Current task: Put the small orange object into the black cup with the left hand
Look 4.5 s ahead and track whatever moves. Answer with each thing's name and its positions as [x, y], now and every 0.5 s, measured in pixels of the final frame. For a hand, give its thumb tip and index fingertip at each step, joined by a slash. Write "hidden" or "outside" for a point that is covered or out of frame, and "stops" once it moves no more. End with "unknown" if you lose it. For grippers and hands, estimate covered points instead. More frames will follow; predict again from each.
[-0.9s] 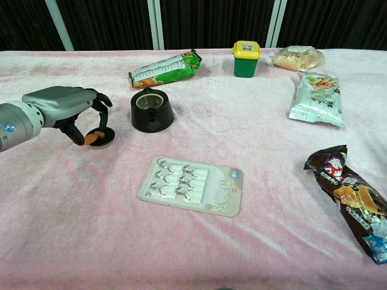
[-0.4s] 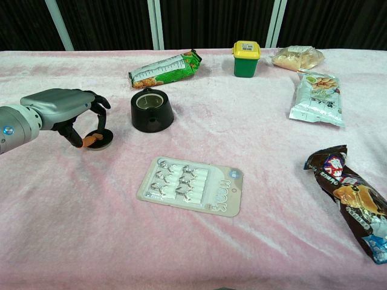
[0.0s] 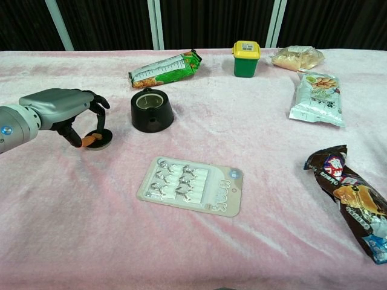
black round lid with orange knob: [98, 139] [94, 135] [103, 103] [128, 81] [143, 93] [151, 97] [149, 100] stops
left robot hand: [93, 138]/[100, 133] [90, 134]/[96, 129] [96, 102]/[102, 96] [123, 79]/[129, 73] [138, 90]/[144, 85] [146, 94]/[152, 89] [145, 100]/[151, 95] [146, 100]/[151, 95] [96, 75]/[111, 39] outside

